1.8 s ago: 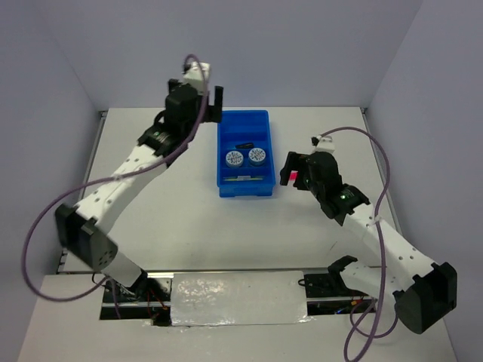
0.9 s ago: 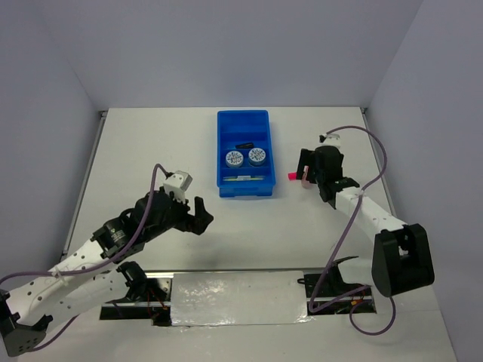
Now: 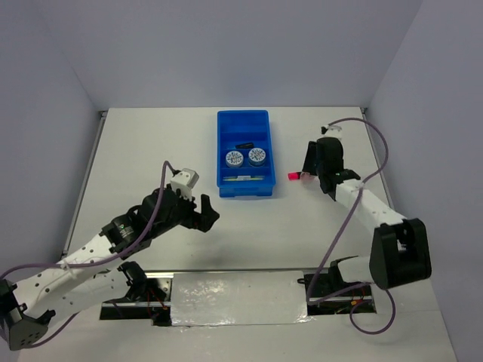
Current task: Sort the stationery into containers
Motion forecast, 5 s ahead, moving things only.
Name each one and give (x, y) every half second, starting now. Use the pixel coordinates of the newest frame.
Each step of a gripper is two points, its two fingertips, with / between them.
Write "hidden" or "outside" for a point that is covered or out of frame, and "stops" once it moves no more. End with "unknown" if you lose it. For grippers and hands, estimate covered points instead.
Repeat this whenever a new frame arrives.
clear pencil tube with pink cap: (309, 173) (290, 176) (285, 182) (272, 158) (254, 125) (251, 120) (249, 115) (248, 119) (246, 125) stops
robot's left gripper: (196, 205)/(219, 214) (252, 161)/(267, 188) (281, 167)/(287, 197) (280, 171)/(284, 189) (242, 119)/(248, 135) (243, 112)/(246, 126) (243, 111)/(247, 125) (242, 107)/(247, 124) (237, 98)/(246, 119) (175, 61)/(207, 64) (150, 159)/(180, 158)
robot's right gripper: (308, 160)/(320, 163) (293, 161)/(304, 161) (283, 170)/(291, 168) (280, 168)/(292, 166) (320, 156)/(341, 161) (297, 168)/(317, 172) (291, 167)/(311, 170) (291, 167)/(311, 169) (289, 168)/(310, 170) (300, 155)/(325, 161) (302, 158)/(318, 175)

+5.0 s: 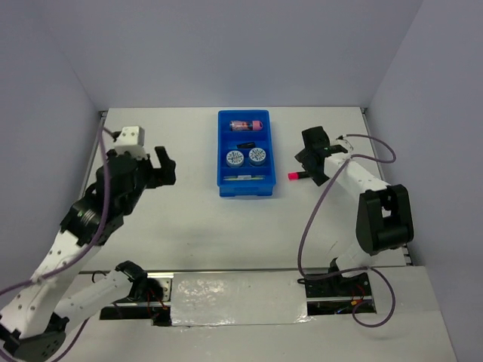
black highlighter with pink cap: (302, 175) (302, 175) (303, 173) (303, 158) (264, 110) (249, 125) (246, 134) (247, 140) stops
robot's left gripper: (145, 163)/(175, 162) (147, 189)/(176, 192) (145, 186)/(174, 189) (143, 186)/(172, 188) (138, 185)/(168, 186) (139, 185)/(168, 186) (141, 184)/(170, 185) (142, 184)/(170, 185) (130, 184)/(159, 182) (112, 189)/(141, 179) (107, 193)/(135, 181)
robot's right gripper: (303, 162)/(317, 179) (300, 162)/(308, 175) (301, 173)/(304, 179) (300, 160)/(305, 165) (257, 102)/(263, 98) (243, 134)/(244, 127) (248, 140)/(249, 133) (248, 140)/(250, 127) (261, 112)/(286, 97) (298, 154)/(326, 154) (323, 175)/(353, 178)

